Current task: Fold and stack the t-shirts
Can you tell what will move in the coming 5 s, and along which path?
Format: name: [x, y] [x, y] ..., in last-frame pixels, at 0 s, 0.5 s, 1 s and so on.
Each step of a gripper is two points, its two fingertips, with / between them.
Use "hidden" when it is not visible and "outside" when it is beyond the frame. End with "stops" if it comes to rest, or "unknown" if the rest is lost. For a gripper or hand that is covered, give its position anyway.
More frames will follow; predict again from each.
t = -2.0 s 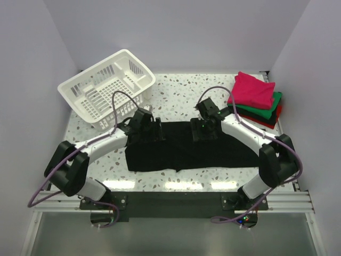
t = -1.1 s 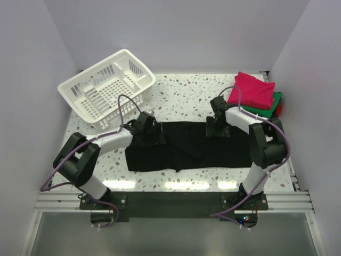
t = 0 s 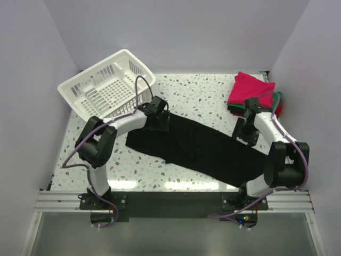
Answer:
robot's left gripper: [151, 129]/[166, 130] [152, 134]/[163, 134] [155, 136]/[162, 136] [153, 134]/[160, 133] [154, 132]/[160, 131] [157, 130]/[160, 129] [159, 129]/[159, 129] [156, 128]/[156, 128] [153, 127]/[153, 127] [150, 125]/[161, 123] [161, 131]/[172, 130]
robot's right gripper: [234, 143]/[246, 147] [224, 144]/[232, 147] [200, 145]/[208, 148] [193, 143]/[199, 145] [189, 143]/[195, 145] [188, 144]/[193, 145] [190, 144]/[191, 145] [191, 145]/[193, 145] [192, 145]/[193, 145] [188, 136]/[197, 137] [215, 141]/[224, 144]

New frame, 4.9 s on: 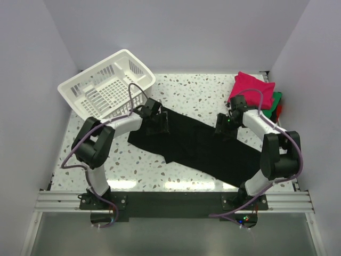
black t-shirt: [196, 146] [203, 137] [205, 135] [202, 135] [199, 135] [196, 136] [183, 134] stops
white laundry basket: [107, 89] [107, 89] [107, 89] [106, 89] [105, 88] [104, 88] [100, 89] stops
robot's left gripper: [158, 134]/[170, 133] [171, 118]/[182, 117] [175, 102]/[185, 101] [173, 104]/[184, 102] [176, 112]/[186, 108] [176, 98]/[184, 95] [174, 91]/[182, 90] [176, 81]/[186, 82] [158, 147]/[169, 148] [154, 178]/[165, 179] [161, 179]/[168, 179]
robot's right gripper: [213, 137]/[222, 140] [217, 146]/[226, 149] [214, 145]/[224, 149] [219, 139]/[229, 142] [218, 151]/[228, 153] [199, 156]/[209, 159] [178, 154]/[188, 157] [189, 159]/[200, 159] [190, 188]/[200, 186] [190, 190]/[197, 187] [194, 190]/[196, 190]

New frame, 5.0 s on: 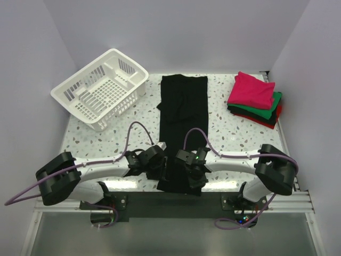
black t-shirt: [182, 134] [184, 135] [184, 135] [185, 136] [184, 139] [184, 141] [184, 141] [183, 144] [181, 152] [180, 148] [178, 138]
robot's left gripper: [161, 179]/[168, 180] [162, 182]/[164, 182] [165, 183]/[165, 183] [164, 184]/[164, 184] [162, 187]/[162, 187] [151, 190]/[159, 190] [153, 190]/[162, 191] [163, 191]/[163, 191] [162, 205]/[162, 205] [163, 195]/[163, 195] [157, 170]/[157, 170]
robot's right gripper: [194, 190]/[196, 190] [198, 190]/[200, 189] [204, 189]/[204, 189] [211, 190]/[211, 190] [212, 193]/[214, 193] [206, 193]/[216, 193] [204, 199]/[210, 198] [205, 201]/[206, 201] [210, 206]/[210, 206] [208, 190]/[208, 190] [204, 169]/[205, 169]

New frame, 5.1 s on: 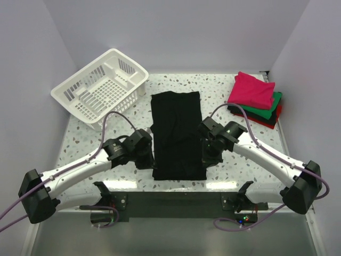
robot's left gripper: [156, 167]/[156, 167] [156, 155]/[156, 155] [156, 146]/[156, 146] [154, 139]/[159, 137] [148, 127]/[157, 126] [160, 152]/[168, 154] [165, 161]/[173, 163] [165, 163]/[172, 166] [164, 164]/[171, 168] [161, 165]/[169, 169] [149, 150]/[159, 151]
robot's right gripper: [204, 167]/[204, 167] [199, 152]/[199, 152] [198, 147]/[199, 147] [198, 143]/[201, 144] [187, 130]/[198, 131] [178, 156]/[189, 157] [176, 155]/[187, 155] [178, 152]/[188, 152] [170, 132]/[180, 133] [173, 119]/[184, 120] [192, 142]/[202, 143]

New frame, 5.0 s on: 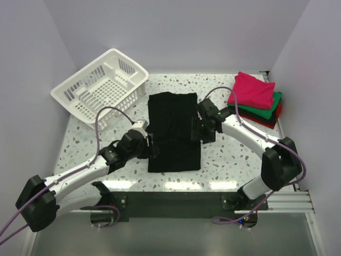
robot's left gripper: [149, 150]/[159, 151] [146, 154]/[154, 153] [151, 153]/[157, 153] [154, 151]/[155, 151] [155, 142]/[155, 142] [156, 131]/[156, 131] [155, 116]/[162, 113] [148, 122]/[156, 119] [143, 149]/[152, 147] [139, 155]/[147, 153] [137, 159]/[145, 157]
robot's right gripper: [192, 142]/[202, 143] [192, 146]/[201, 147] [192, 147]/[199, 147] [194, 146]/[197, 146] [195, 138]/[195, 139] [195, 133]/[196, 133] [192, 121]/[199, 124] [192, 123]/[201, 126] [191, 156]/[202, 157] [191, 163]/[200, 164] [192, 165]/[196, 165]

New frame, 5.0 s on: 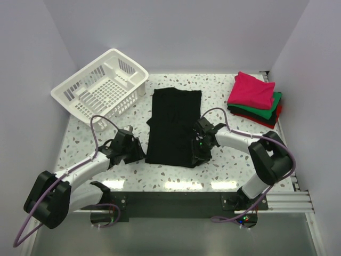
black t-shirt: [174, 127] [174, 128] [174, 128] [173, 131] [177, 136] [180, 136] [181, 130] [180, 126] [178, 119] [178, 112] [178, 111]
robot's left gripper: [137, 159]/[146, 156] [142, 159]/[149, 157] [151, 159]/[153, 159] [151, 164]/[151, 164] [151, 167]/[151, 166] [155, 152]/[155, 152] [158, 130]/[159, 130] [161, 112]/[162, 112] [159, 104]/[160, 104] [158, 87]/[168, 83] [156, 97]/[166, 95]
robot's right gripper: [192, 165]/[197, 165] [193, 165]/[195, 165] [193, 165]/[195, 165] [196, 167]/[197, 167] [202, 169]/[203, 169] [206, 158]/[207, 158] [204, 130]/[205, 131] [201, 112]/[202, 112] [199, 105]/[200, 105] [192, 86]/[206, 93] [194, 104]/[207, 110]

